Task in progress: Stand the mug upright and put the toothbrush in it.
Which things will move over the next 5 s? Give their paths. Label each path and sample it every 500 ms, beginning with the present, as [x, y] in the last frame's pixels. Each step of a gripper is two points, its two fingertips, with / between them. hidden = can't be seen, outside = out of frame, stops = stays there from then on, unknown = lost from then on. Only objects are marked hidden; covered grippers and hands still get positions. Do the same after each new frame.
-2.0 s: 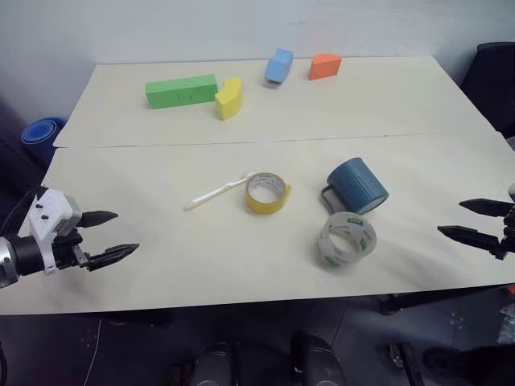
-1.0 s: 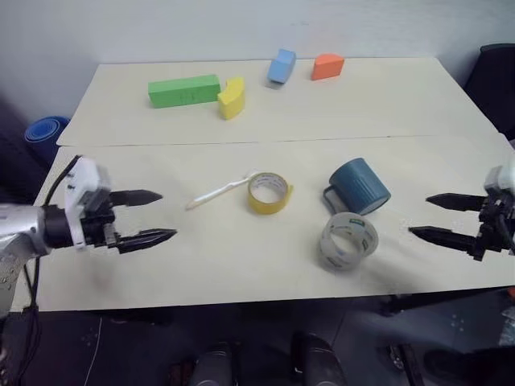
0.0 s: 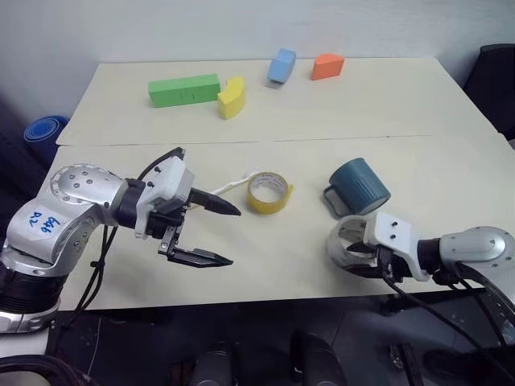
clear tape roll: [353, 241] [375, 252] [469, 202] [474, 204] [484, 207] [472, 201] [472, 201] [472, 201] [476, 203] [482, 207] [482, 208]
yellow tape roll: [268, 193] [274, 193] [266, 192] [264, 192] [267, 191] [262, 190] [280, 191] [408, 150] [431, 163] [433, 170] [432, 172]
left gripper: [241, 214]/[233, 262] [250, 205]/[242, 253] [270, 189]/[262, 240] [246, 182]/[245, 229] [187, 158]/[196, 197] [193, 158]/[202, 200] [207, 161]/[213, 203] [257, 171]/[255, 218] [271, 169]/[267, 219] [265, 167]/[263, 216] [266, 168]/[263, 216]
right gripper: [346, 249]/[340, 267] [374, 256]/[361, 272] [452, 203]/[449, 207] [472, 176]/[463, 182] [286, 184]/[280, 207] [261, 201]/[257, 218] [275, 204]/[269, 215] [394, 158]/[388, 165] [386, 171]/[377, 181] [345, 186]/[330, 202] [326, 196]/[313, 214]

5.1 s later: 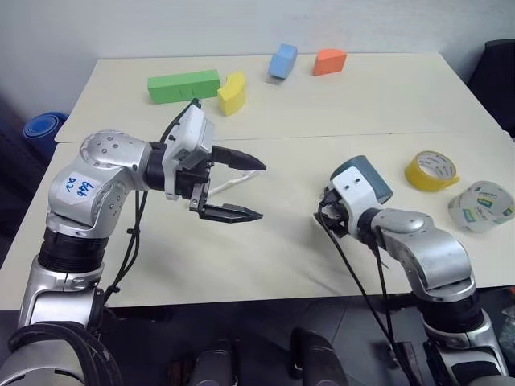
yellow tape roll: [430, 171] [430, 171] [422, 169] [421, 169] [421, 169] [426, 170] [432, 174] [435, 177] [435, 177] [435, 177] [441, 180]
blue mug: [360, 186] [360, 182] [310, 174] [286, 173] [288, 186] [301, 187] [307, 188] [311, 188] [311, 188] [311, 188] [316, 190]
white toothbrush: [224, 187] [224, 187] [217, 189] [216, 189] [216, 189] [220, 188] [226, 186] [233, 185] [232, 175] [307, 64] [340, 114]
left gripper: [266, 168]/[263, 216] [268, 165]/[265, 214] [260, 164]/[259, 211] [223, 150]/[231, 193] [215, 146]/[223, 188] [220, 156]/[227, 193] [220, 172]/[229, 196] [239, 180]/[244, 191] [236, 172]/[240, 178] [317, 52]/[318, 55] [347, 109]/[350, 110]
right gripper: [326, 197]/[314, 215] [323, 198]/[319, 204] [286, 186]/[282, 191] [263, 179]/[259, 182] [269, 198]/[258, 206] [311, 207]/[289, 230] [354, 193]/[332, 233] [356, 182]/[340, 231] [369, 179]/[347, 220] [402, 168]/[368, 198] [413, 166]/[377, 194]

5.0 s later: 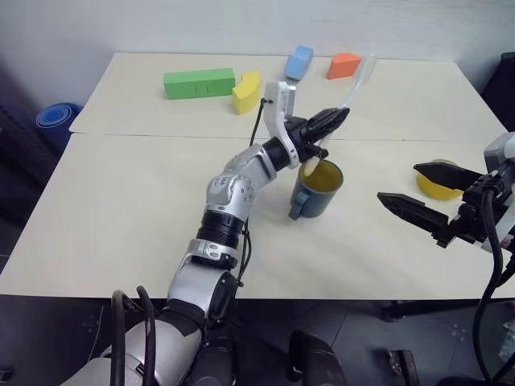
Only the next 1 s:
white toothbrush: [340, 114] [338, 149] [332, 179]
left gripper: [347, 109]/[350, 110] [303, 113]/[311, 129] [255, 112]/[268, 142]
right gripper: [413, 166]/[377, 194] [416, 181]/[384, 209] [419, 195]/[390, 224]

